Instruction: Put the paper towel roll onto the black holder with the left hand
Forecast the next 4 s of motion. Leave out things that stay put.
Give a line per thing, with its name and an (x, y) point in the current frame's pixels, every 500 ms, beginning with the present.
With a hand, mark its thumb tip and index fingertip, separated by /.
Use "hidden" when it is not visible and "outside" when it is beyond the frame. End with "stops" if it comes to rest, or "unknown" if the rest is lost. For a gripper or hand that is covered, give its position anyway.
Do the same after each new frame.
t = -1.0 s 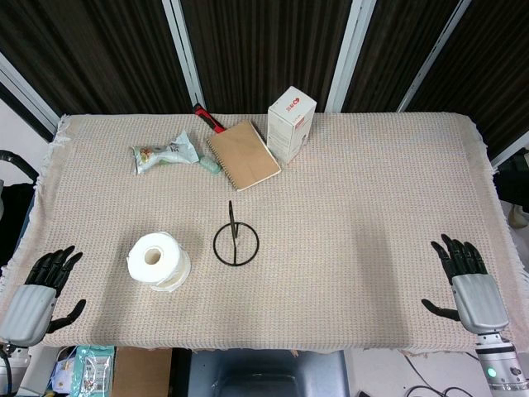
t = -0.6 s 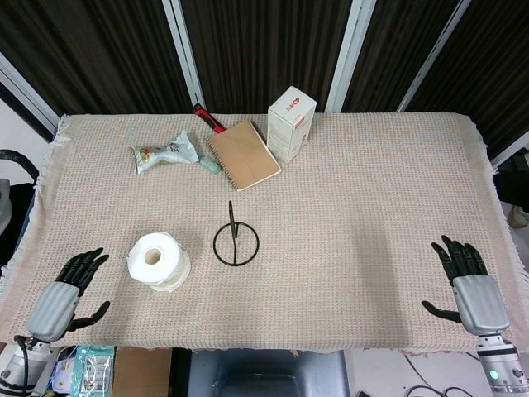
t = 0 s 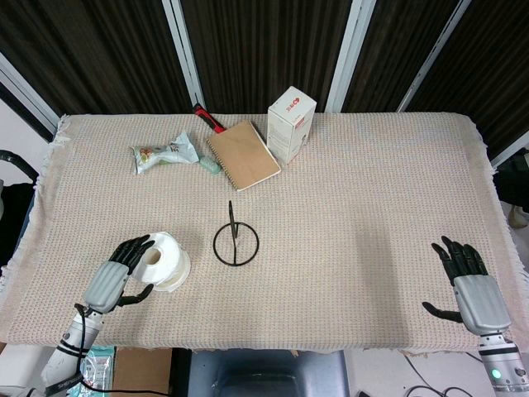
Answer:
white paper towel roll: (159, 261) (162, 261) (161, 256) (131, 216) (157, 186) (206, 195) (217, 200) (223, 208) (230, 230)
left robot hand: (152, 285)/(154, 242) (160, 282)/(160, 238) (160, 273)/(161, 235) (126, 241)/(118, 199) (147, 215)/(140, 164) (198, 224)/(202, 174) (212, 227)/(217, 178) (218, 233)/(226, 188) (213, 232)/(215, 179)

